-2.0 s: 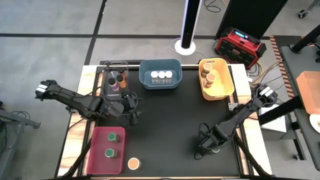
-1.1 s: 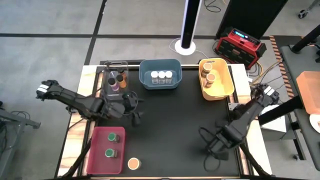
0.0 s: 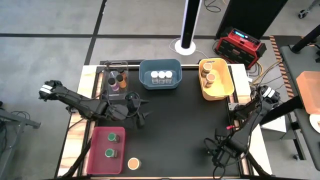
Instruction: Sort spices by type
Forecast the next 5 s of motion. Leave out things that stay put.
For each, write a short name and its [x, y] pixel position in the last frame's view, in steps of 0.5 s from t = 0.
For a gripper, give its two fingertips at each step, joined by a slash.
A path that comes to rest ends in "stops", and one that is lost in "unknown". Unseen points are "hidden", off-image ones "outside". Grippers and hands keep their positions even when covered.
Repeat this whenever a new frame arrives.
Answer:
green-capped spice jar: [214, 150] [210, 149] [189, 137] [166, 126] [160, 127] [157, 128] [150, 129] [139, 131] [135, 132] [133, 134] [132, 136]
left gripper: [150, 102]/[151, 112] [150, 102]/[151, 113] [147, 113]/[147, 126] [146, 123]/[146, 137] [148, 121]/[148, 137] [148, 120]/[149, 138] [130, 118]/[131, 138] [117, 112]/[120, 130] [121, 122]/[124, 138] [126, 126]/[127, 142] [129, 130]/[128, 142]
right gripper: [210, 156]/[213, 145] [208, 154]/[211, 144] [190, 141]/[192, 132] [170, 131]/[171, 121] [164, 132]/[165, 122] [161, 133]/[161, 123] [154, 134]/[153, 123] [143, 136]/[142, 125] [138, 137]/[137, 127] [136, 139]/[135, 129] [136, 141]/[135, 130]

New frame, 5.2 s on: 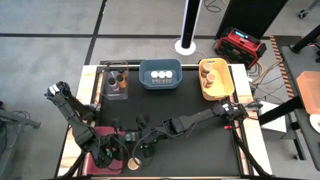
green-capped spice jar: [132, 136] [124, 141] [113, 151] [112, 154] [115, 150] [120, 146] [121, 150] [122, 153] [123, 156] [125, 156] [129, 151]
left gripper: [130, 131]/[129, 142] [122, 136]/[121, 145] [113, 145]/[110, 156] [113, 147]/[110, 157] [117, 142]/[114, 153] [122, 137]/[119, 149] [126, 142]/[122, 153] [128, 146]/[123, 155] [129, 147]/[124, 157] [130, 147]/[126, 158] [131, 143]/[127, 155]
right gripper: [135, 141]/[134, 131] [135, 143]/[134, 129] [130, 149]/[129, 134] [125, 152]/[126, 138] [130, 139]/[134, 125] [139, 137]/[143, 126] [140, 146]/[142, 134] [133, 158]/[134, 143] [127, 162]/[129, 147] [127, 161]/[128, 147] [129, 156]/[130, 144]

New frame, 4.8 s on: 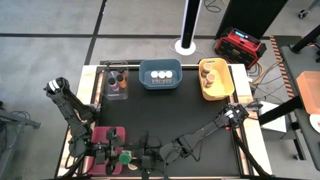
green-capped spice jar: [126, 155] [133, 145] [147, 128] [148, 127] [148, 125] [148, 125] [149, 125] [149, 125] [148, 124] [140, 122] [137, 152]
left gripper: [131, 147]/[127, 158] [130, 137]/[128, 150] [128, 129]/[131, 143] [132, 127]/[135, 140] [136, 124]/[138, 138] [138, 121]/[140, 136] [142, 121]/[143, 136] [143, 122]/[144, 134] [141, 122]/[143, 133] [132, 121]/[136, 132] [128, 148]/[129, 160]
right gripper: [127, 161]/[128, 147] [131, 150]/[132, 138] [144, 134]/[149, 125] [144, 132]/[149, 124] [144, 131]/[149, 123] [144, 130]/[150, 123] [145, 130]/[150, 123] [145, 130]/[150, 123] [144, 130]/[150, 122] [149, 132]/[155, 124] [160, 130]/[167, 122]

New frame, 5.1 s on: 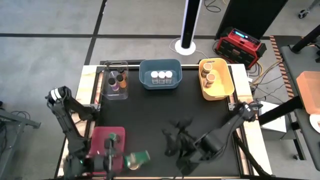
green-capped spice jar: [137, 159] [134, 156] [117, 156] [100, 157] [91, 150] [92, 150] [98, 147] [98, 145] [98, 147] stops
left gripper: [128, 154]/[128, 168] [130, 150]/[130, 165] [116, 151]/[115, 164] [102, 151]/[101, 163] [95, 145]/[93, 156] [96, 145]/[94, 156] [101, 142]/[98, 153] stops
right gripper: [162, 130]/[170, 121] [166, 125]/[178, 116] [166, 125]/[177, 117] [166, 124]/[177, 117] [166, 122]/[176, 115] [165, 120]/[175, 112] stops

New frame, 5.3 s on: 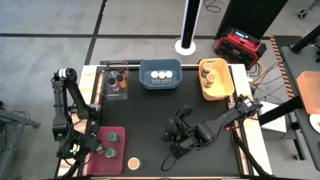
left gripper: [102, 143]/[97, 152] [102, 143]/[97, 152] [102, 143]/[97, 153] [102, 144]/[97, 154] [106, 142]/[98, 155] [108, 137]/[99, 150] [111, 132]/[103, 144] [115, 136]/[113, 145] [105, 143]/[101, 154] [103, 144]/[100, 157] [103, 144]/[100, 157]

